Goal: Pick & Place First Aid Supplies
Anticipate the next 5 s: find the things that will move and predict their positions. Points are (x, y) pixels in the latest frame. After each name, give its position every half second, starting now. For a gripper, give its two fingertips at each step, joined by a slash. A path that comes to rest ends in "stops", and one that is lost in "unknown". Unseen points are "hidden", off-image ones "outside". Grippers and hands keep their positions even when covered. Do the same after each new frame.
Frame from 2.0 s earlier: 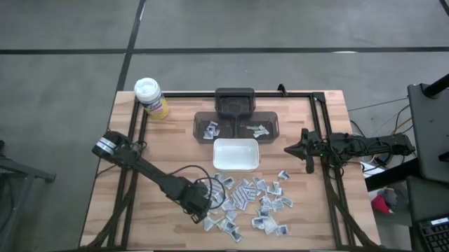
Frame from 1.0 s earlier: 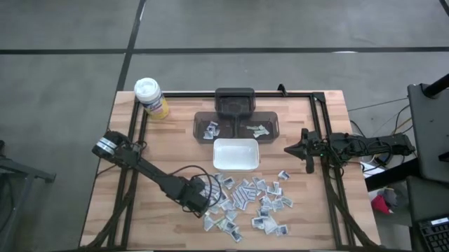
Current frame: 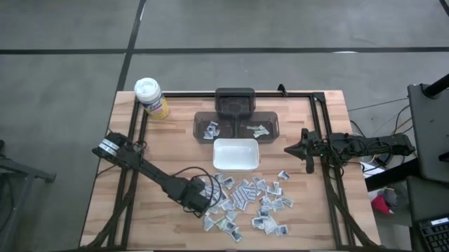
blue-white wipe packet: hidden hidden hidden hidden hidden hidden (211, 114) (213, 115) (210, 130) stops
robot's left gripper: (192, 201)/(192, 201) (185, 197)/(185, 197) (182, 185)/(182, 185) (199, 174)/(199, 174) (207, 156)/(207, 156) (202, 116)/(202, 116) (200, 103)/(200, 103) (207, 109)/(207, 109) (207, 122)/(207, 122) stops

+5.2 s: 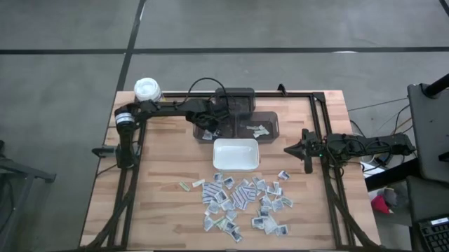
blue-white wipe packet: (208, 223) (208, 223) (208, 223) (208, 223) (208, 223) (208, 223) (208, 223) (207, 223) (204, 223) (202, 223) (198, 223)
robot's left gripper: (206, 125)/(211, 127) (215, 140)/(220, 143) (213, 173)/(219, 175) (205, 188)/(211, 190) (204, 203)/(209, 205) (203, 214)/(208, 216) (204, 217)/(209, 219) (199, 217)/(204, 219) (196, 217)/(199, 218) stops

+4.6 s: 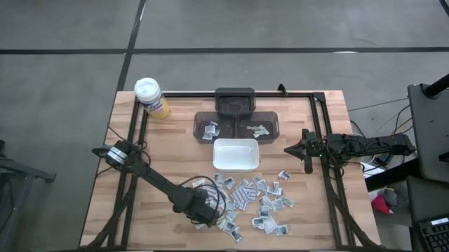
blue-white wipe packet: (201, 223) (197, 223) hidden hidden (207, 137) hidden (207, 128) (207, 131) (208, 133) (208, 133) hidden
robot's left gripper: (197, 218)/(197, 218) (200, 217)/(200, 217) (227, 192)/(227, 192) (223, 146)/(223, 146) (218, 123)/(218, 123) (211, 114)/(211, 114) (209, 122)/(209, 122) (210, 126)/(210, 126) (210, 127)/(210, 127) (209, 125)/(211, 128) (201, 130)/(204, 135)

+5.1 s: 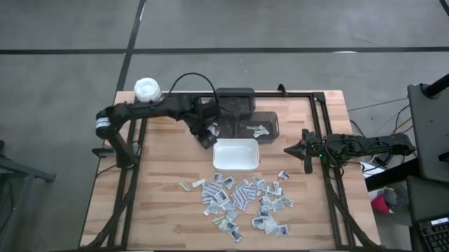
robot's left gripper: (202, 133)/(206, 139) (208, 156)/(212, 161) (209, 181)/(215, 184) (212, 181)/(217, 184) (218, 180)/(222, 186) (219, 181)/(223, 186) (216, 179)/(221, 184) (216, 177)/(221, 181) (215, 178)/(220, 182) (206, 176)/(211, 180) (187, 164)/(193, 168)

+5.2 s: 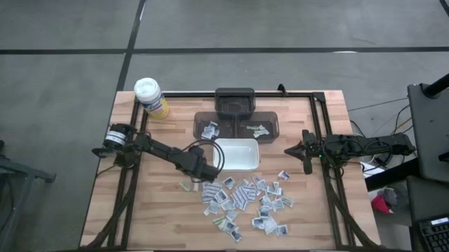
robot's left gripper: (186, 161)/(191, 164) (187, 164)/(192, 168) (194, 163)/(197, 169) (193, 164)/(197, 169) (194, 167)/(200, 170) (196, 169)/(201, 171) (194, 170)/(199, 172) (195, 170)/(195, 170) (192, 163)/(192, 163) (205, 135)/(205, 135) (214, 124)/(214, 124)

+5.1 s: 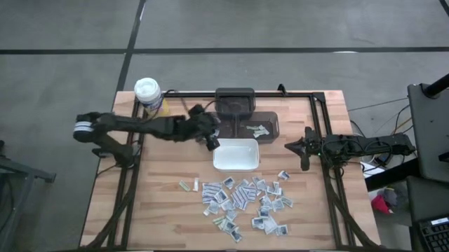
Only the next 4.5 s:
robot's left gripper: (218, 124)/(218, 124) (217, 125)/(217, 125) (216, 130)/(216, 130) (215, 130)/(215, 130) (214, 129)/(214, 131) (207, 122)/(210, 127) (210, 153)/(212, 157) (217, 174)/(220, 179) (219, 202)/(223, 205) (215, 205)/(220, 208)

